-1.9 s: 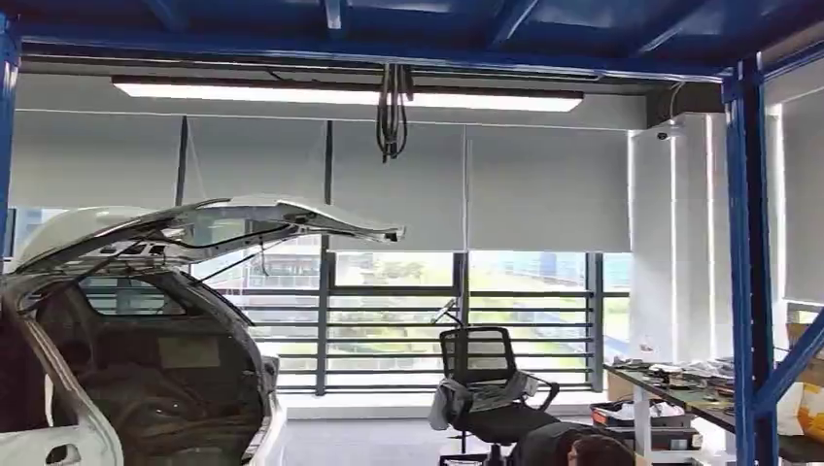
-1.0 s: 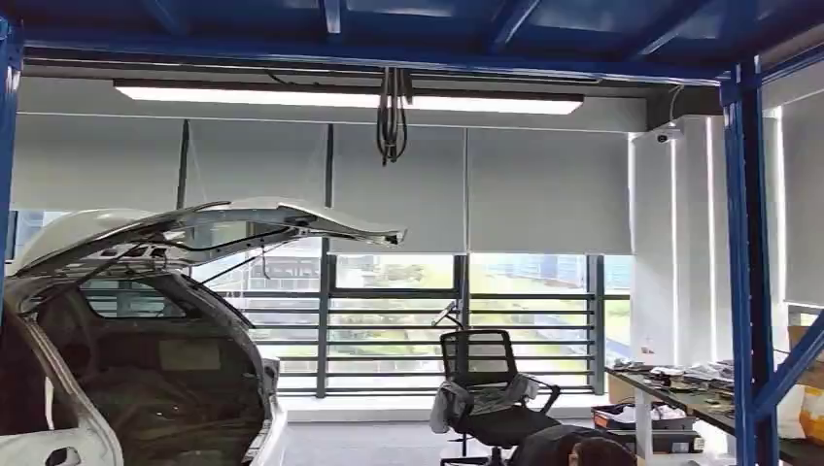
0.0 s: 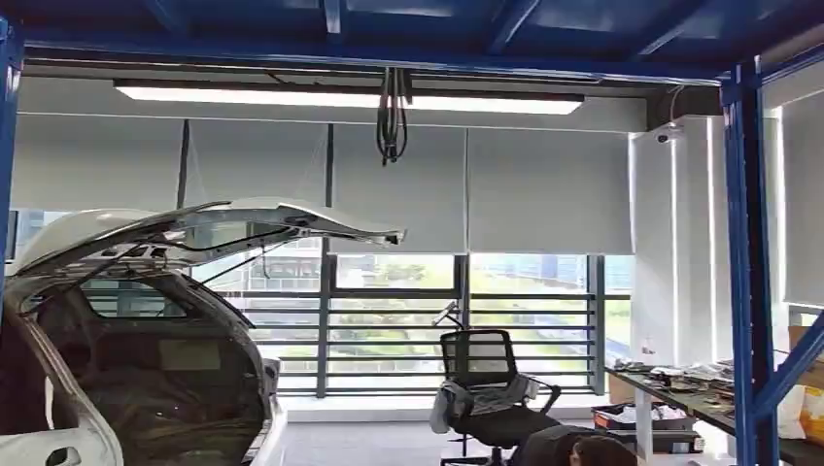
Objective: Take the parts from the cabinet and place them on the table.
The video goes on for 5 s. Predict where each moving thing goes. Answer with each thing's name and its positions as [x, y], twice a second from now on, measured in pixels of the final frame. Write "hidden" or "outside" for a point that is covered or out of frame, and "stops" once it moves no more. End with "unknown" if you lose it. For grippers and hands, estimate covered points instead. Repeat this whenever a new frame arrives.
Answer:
black panel part: hidden hidden hidden hidden hidden hidden hidden [402, 443] [667, 420] [716, 413] [732, 410]

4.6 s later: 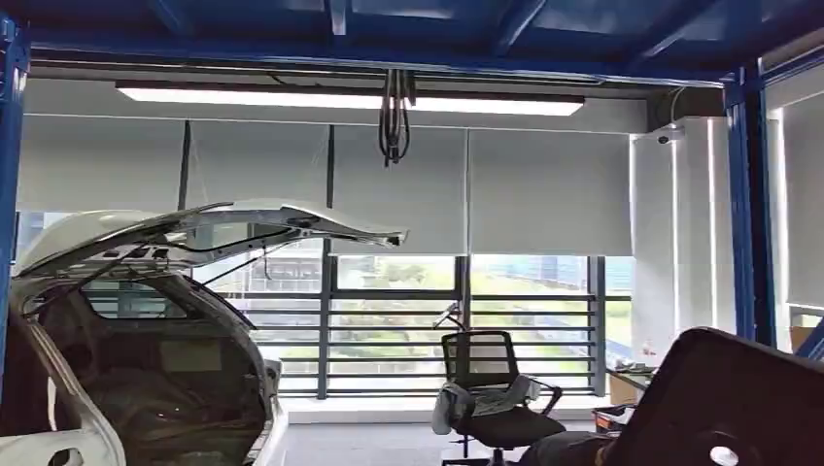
black panel part: [727, 411] [733, 410] [725, 410] [722, 410] [739, 413] [768, 424] [792, 433] hidden hidden hidden hidden

